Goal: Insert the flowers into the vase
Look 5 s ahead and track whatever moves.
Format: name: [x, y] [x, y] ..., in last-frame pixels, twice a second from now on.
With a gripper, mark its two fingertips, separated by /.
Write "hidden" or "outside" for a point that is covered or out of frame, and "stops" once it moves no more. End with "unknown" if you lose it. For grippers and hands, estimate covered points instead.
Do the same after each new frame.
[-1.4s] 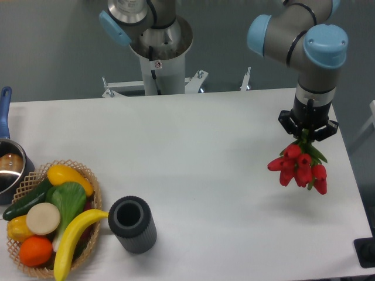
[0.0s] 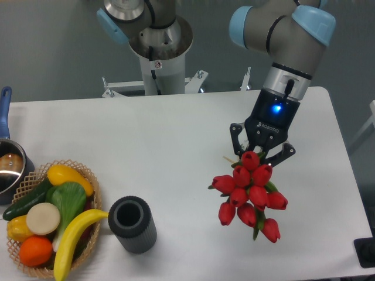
red tulip bouquet: [249, 193] [201, 189] [153, 185] [116, 186] [112, 201] [105, 210] [105, 219] [110, 217] [115, 212] [121, 209] [125, 210]
gripper: [243, 180]/[243, 180] [206, 177]/[206, 177] [148, 173]/[148, 173] [122, 186]/[122, 186] [118, 200]/[118, 200] [112, 207]/[112, 207] [111, 216]/[110, 214] [116, 215]/[113, 211] [121, 213]/[117, 205] [144, 217]/[126, 189] [181, 208]/[155, 176]

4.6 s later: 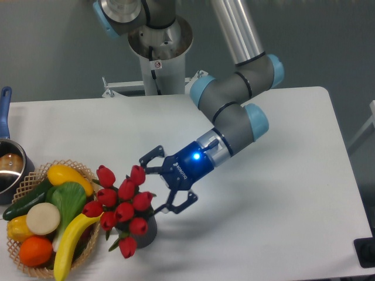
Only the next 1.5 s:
gripper: [154, 216]/[132, 183] [193, 203]/[165, 173] [250, 194]/[217, 172] [299, 175]/[265, 162]

